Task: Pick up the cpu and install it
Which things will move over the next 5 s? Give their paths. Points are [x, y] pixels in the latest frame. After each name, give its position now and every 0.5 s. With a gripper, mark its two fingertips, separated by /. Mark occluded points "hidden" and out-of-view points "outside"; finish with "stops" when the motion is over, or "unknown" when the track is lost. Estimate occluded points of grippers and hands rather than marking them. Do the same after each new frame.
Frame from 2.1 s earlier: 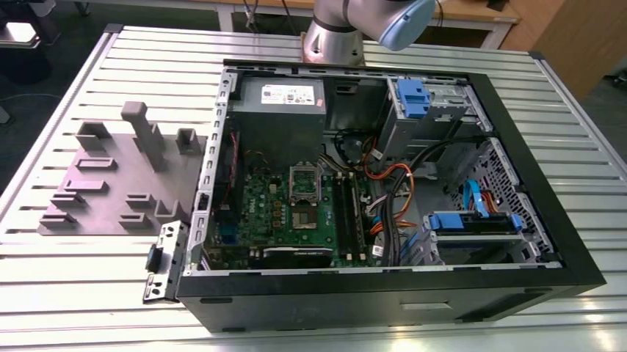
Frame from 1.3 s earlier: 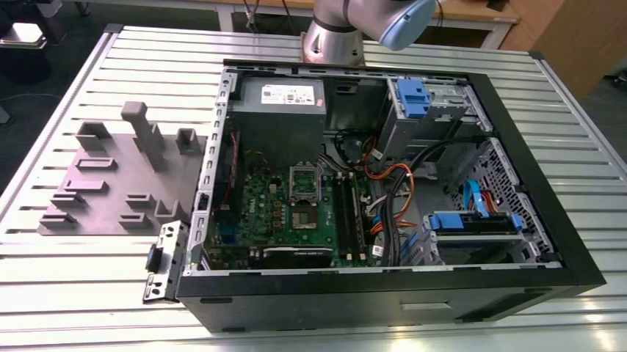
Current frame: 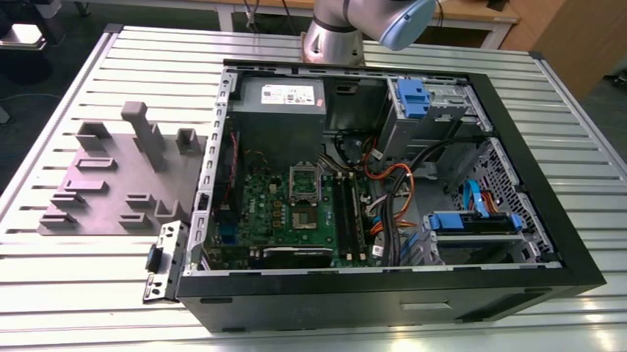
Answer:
silver square CPU: [23, 36] [26, 38] [29, 39] [33, 41] [36, 42] [34, 46] [32, 49] [38, 51] [44, 53] [44, 55] [42, 59]
gripper: [56, 50]/[12, 48] [56, 52]/[11, 51] [67, 54]/[23, 53] [70, 55]/[26, 53] [70, 55]/[26, 53] [69, 56]/[25, 55] [66, 62]/[21, 60] [71, 63]/[26, 62] [78, 65]/[33, 63] [76, 69]/[31, 67] [75, 71]/[30, 69]

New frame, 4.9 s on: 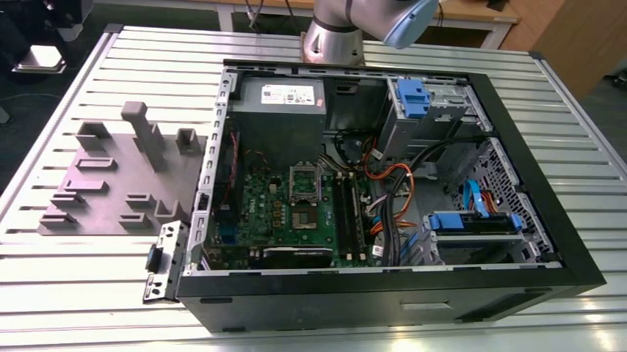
silver square CPU: [42, 58] [46, 59] [48, 59] [48, 59] [48, 59] [52, 59] [59, 59] [65, 60] [65, 63] [63, 66] [63, 70]
gripper: [75, 71]/[30, 69] [79, 71]/[34, 70] [81, 71]/[35, 70] [81, 71]/[36, 70] [81, 71]/[36, 70] [81, 71]/[36, 70] [90, 72]/[45, 70] [98, 72]/[53, 70] [99, 72]/[54, 71] [95, 78]/[50, 77] [95, 82]/[49, 81]

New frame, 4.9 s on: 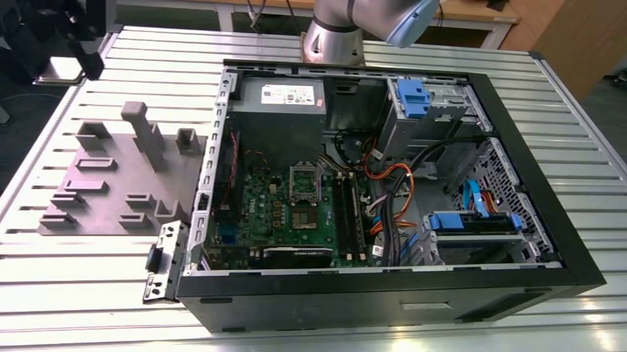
silver square CPU: [62, 69] [68, 72] [77, 72] [81, 78] [86, 85] [95, 93] [100, 94] [105, 94] [110, 95] [117, 95] [125, 96]
gripper: [95, 82]/[49, 81] [100, 83]/[54, 82] [109, 84]/[64, 82] [115, 86]/[69, 85] [111, 100]/[65, 99] [125, 104]/[79, 103] [140, 105]/[94, 104] [140, 106]/[95, 105] [141, 106]/[95, 105] [146, 106]/[100, 105] [154, 106]/[108, 105]

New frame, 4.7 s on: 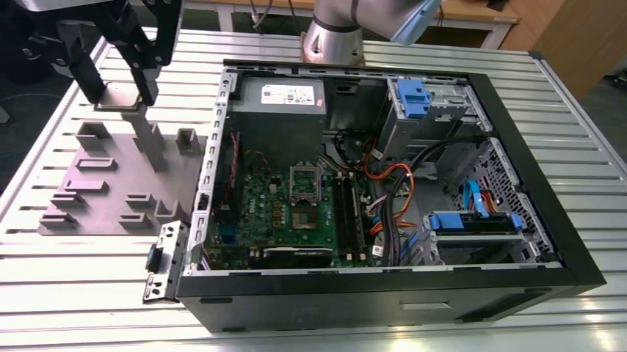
silver square CPU: [120, 95] [128, 96] [137, 99] [145, 103] [153, 107] [162, 111] [173, 113] [179, 113] [180, 114] [182, 114] [196, 117]
gripper: [149, 106]/[103, 105] [157, 106]/[112, 105] [165, 106]/[120, 105] [167, 110]/[122, 109] [172, 117]/[127, 117] [189, 120]/[144, 119] [205, 122]/[161, 121] [206, 122]/[162, 121] [206, 122]/[163, 121] [209, 122]/[165, 121] [225, 124]/[182, 123]

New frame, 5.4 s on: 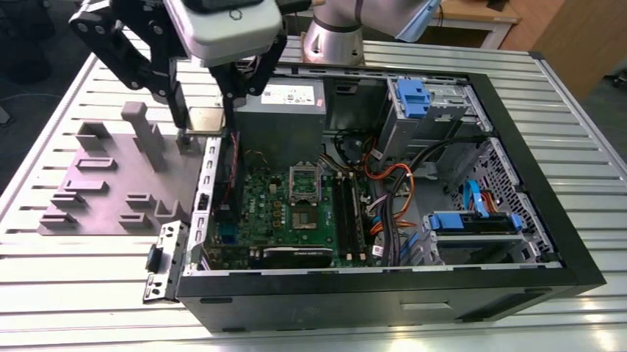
silver square CPU: [206, 120] [211, 125] [222, 129] [238, 136] [250, 142] [255, 144] [256, 145] [256, 146] [257, 146] [271, 149] [287, 154]
gripper: [230, 128]/[187, 127] [233, 133]/[191, 132] [245, 136]/[204, 135] [257, 140]/[217, 139] [272, 148]/[233, 147] [277, 151]/[239, 150] [278, 152]/[240, 151] [278, 152]/[240, 151] [278, 152]/[240, 151] [291, 154]/[253, 153] [307, 159]/[271, 158]

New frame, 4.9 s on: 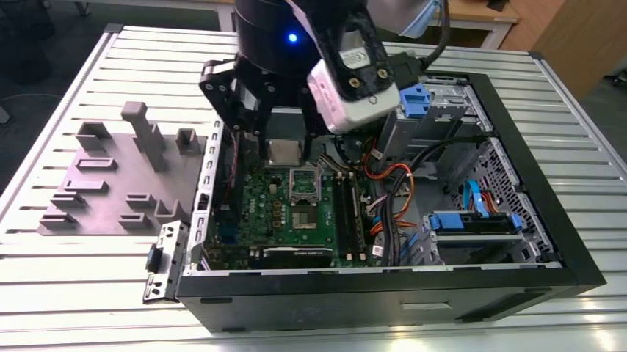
silver square CPU: [284, 153] [294, 158] [298, 163] [298, 165] [298, 165] [298, 166] [300, 167] [301, 171] [303, 174] [305, 177] [307, 180]
gripper: [305, 158]/[268, 157] [315, 163]/[280, 163] [317, 168]/[283, 168] [317, 169]/[283, 169] [317, 170]/[283, 169] [317, 170]/[283, 169] [317, 173]/[283, 173] [320, 177]/[287, 177] [322, 181]/[290, 180] [324, 182]/[293, 182] [325, 185]/[294, 184]

